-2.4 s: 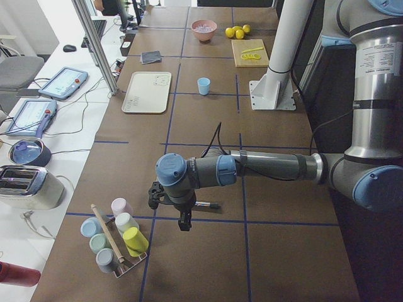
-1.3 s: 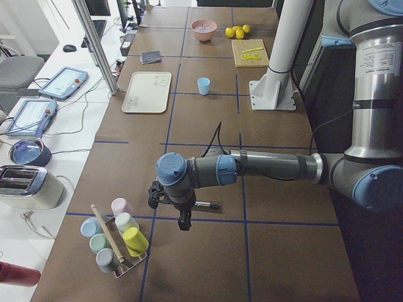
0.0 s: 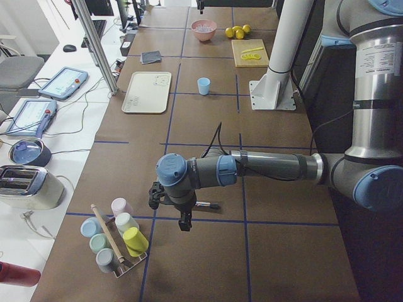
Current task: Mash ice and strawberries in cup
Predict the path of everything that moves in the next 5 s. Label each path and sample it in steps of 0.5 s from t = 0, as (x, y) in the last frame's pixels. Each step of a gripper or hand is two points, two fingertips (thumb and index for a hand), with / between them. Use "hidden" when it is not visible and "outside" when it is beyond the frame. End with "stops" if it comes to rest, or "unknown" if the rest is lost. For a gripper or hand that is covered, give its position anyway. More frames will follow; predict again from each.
person's hand: (71, 3)/(71, 6) (65, 8)/(65, 12) (59, 14)/(59, 18) (54, 19)/(54, 24) (52, 22)/(52, 27) (50, 25)/(50, 30) (51, 25)/(50, 30) stops
robot's right gripper: (202, 15)/(199, 11) (203, 20)/(201, 17) (205, 24)/(203, 21) (207, 27)/(204, 24) (207, 27)/(204, 24) (207, 29)/(205, 26) (207, 29)/(205, 26) (206, 29)/(205, 27) (203, 22)/(202, 21) (200, 13)/(199, 12) (192, 16)/(191, 15)

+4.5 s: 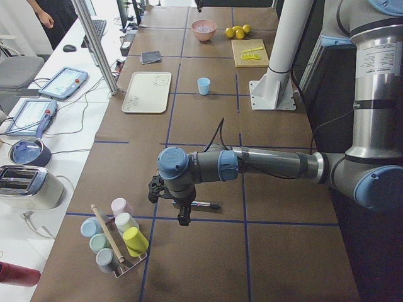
person's hand: (54, 23)/(52, 28) (52, 23)/(51, 28) (52, 23)/(50, 28) (51, 23)/(50, 28) (52, 22)/(51, 27) (53, 22)/(53, 26) (56, 19)/(56, 23) (58, 14)/(58, 18) (52, 21)/(50, 24) outside outside
robot's right gripper: (200, 13)/(199, 12) (192, 16)/(191, 15) (195, 41)/(195, 40) (207, 71)/(207, 69) (206, 83)/(206, 81) (206, 82)/(205, 80) (205, 82)/(205, 80) (204, 82)/(204, 77) (203, 81)/(203, 73) (201, 76)/(202, 68) (199, 46)/(199, 39)

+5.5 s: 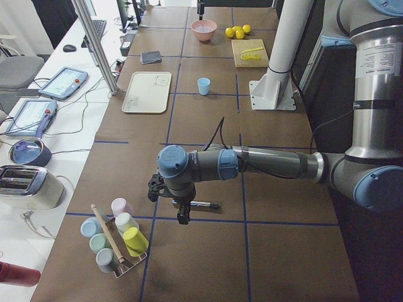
robot's right gripper: (201, 20)/(199, 15) (207, 17)/(203, 12) (209, 22)/(205, 17) (208, 27)/(205, 22) (209, 31)/(206, 26) (210, 32)/(207, 28) (209, 32)/(207, 29) (209, 32)/(207, 29) (208, 31)/(207, 30) (206, 21)/(206, 20) (201, 22)/(200, 21)

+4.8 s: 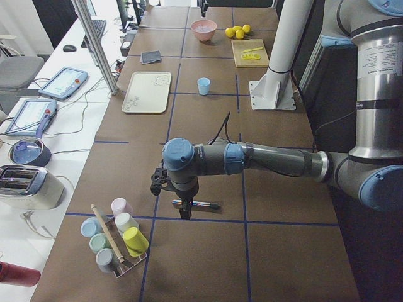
robot's right gripper: (204, 18)/(203, 17) (201, 36)/(200, 35) (204, 67)/(204, 65) (205, 77)/(205, 75) (204, 77)/(204, 75) (204, 78)/(204, 73) (204, 78)/(204, 70) (194, 61)/(195, 55) (196, 31)/(195, 26) (202, 17)/(200, 11) (200, 21)/(198, 15)

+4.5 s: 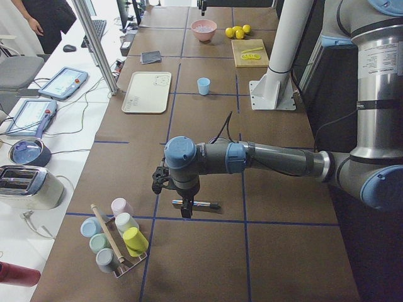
robot's right gripper: (202, 17)/(200, 11) (200, 21)/(198, 15) (200, 25)/(199, 19) (199, 28)/(199, 22) (200, 30)/(200, 24) (200, 30)/(200, 26) (201, 31)/(201, 27) (201, 31)/(201, 27) (202, 30)/(202, 28) (202, 26)/(201, 25) (197, 24)/(196, 23)

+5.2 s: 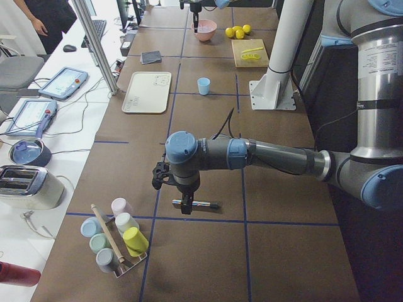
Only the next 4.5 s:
person's hand: (47, 31)/(47, 36) (47, 31)/(47, 36) (47, 31)/(47, 36) (42, 29)/(42, 33) (35, 25)/(35, 30) (28, 25)/(28, 30) (21, 29)/(20, 34) (21, 30)/(19, 35) (26, 29)/(25, 34) (32, 28)/(31, 33)
robot's left gripper: (189, 210)/(193, 188) (190, 212)/(194, 189) (190, 212)/(194, 190) (189, 212)/(193, 190) (189, 212)/(193, 189) (189, 211)/(192, 189) (188, 211)/(192, 188) (187, 209)/(191, 186) (182, 189)/(187, 168) (194, 161)/(197, 143)
robot's right gripper: (195, 33)/(195, 32) (198, 62)/(198, 60) (203, 78)/(203, 76) (204, 80)/(204, 78) (204, 80)/(204, 78) (204, 80)/(204, 78) (203, 81)/(204, 74) (203, 80)/(204, 71) (195, 68)/(197, 61) (185, 47)/(187, 41)

